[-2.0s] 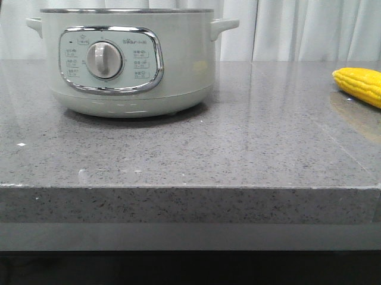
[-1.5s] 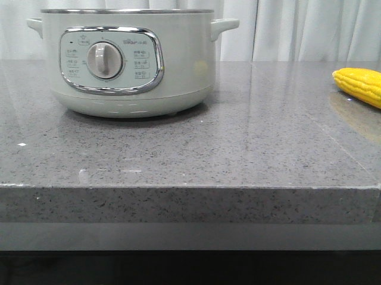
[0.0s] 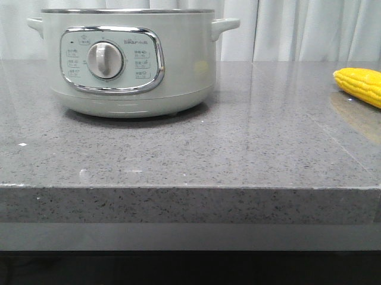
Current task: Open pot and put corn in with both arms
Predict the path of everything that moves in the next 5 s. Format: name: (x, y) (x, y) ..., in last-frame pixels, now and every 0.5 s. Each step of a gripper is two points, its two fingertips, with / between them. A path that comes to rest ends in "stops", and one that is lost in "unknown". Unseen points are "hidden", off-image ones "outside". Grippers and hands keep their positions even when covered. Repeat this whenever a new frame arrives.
yellow corn cob: (366, 87) (366, 87) (366, 87) (362, 86) (362, 56) (364, 13) hidden hidden hidden (138, 6) hidden
robot's right gripper: outside outside outside (374, 89)/outside (378, 76)/outside outside outside outside outside (158, 23)/(180, 24) (155, 24)/(182, 25)

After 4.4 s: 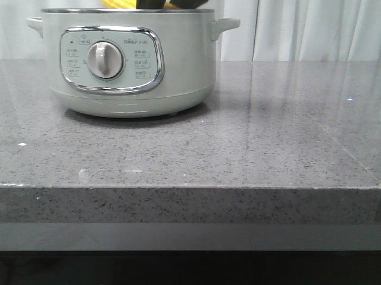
robot's right gripper: (158, 15)/(180, 16) (155, 28)/(182, 28) outside outside outside outside stops

